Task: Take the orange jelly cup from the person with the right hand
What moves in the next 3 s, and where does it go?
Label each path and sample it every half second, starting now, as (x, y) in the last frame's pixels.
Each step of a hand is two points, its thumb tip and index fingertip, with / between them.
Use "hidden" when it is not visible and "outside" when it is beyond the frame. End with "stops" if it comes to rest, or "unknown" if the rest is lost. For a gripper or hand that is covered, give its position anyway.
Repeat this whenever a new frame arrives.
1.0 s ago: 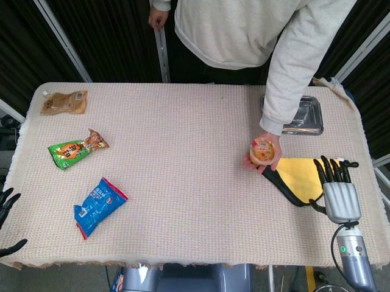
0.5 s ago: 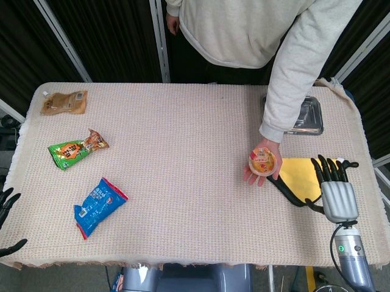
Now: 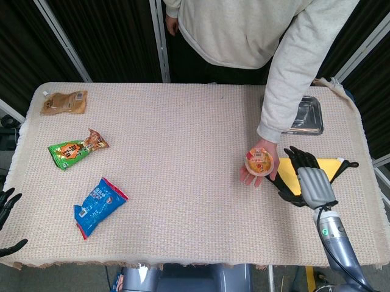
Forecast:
orange jelly cup: (259, 162) (258, 163) (256, 165) (256, 168) (255, 164) (286, 169) (310, 185)
right robot hand: (280, 193)/(285, 149) (264, 184)/(266, 142) (255, 181)/(256, 147) (255, 182)/(256, 153) (254, 178)/(256, 150) (285, 184)/(289, 161) (306, 197)/(311, 178)
human hand on the right: (272, 179)/(256, 186) (271, 180)/(254, 187) (269, 181)/(252, 189) (268, 184)/(251, 192) (268, 185)/(250, 192) (267, 184)/(246, 192) (269, 181)/(247, 189)

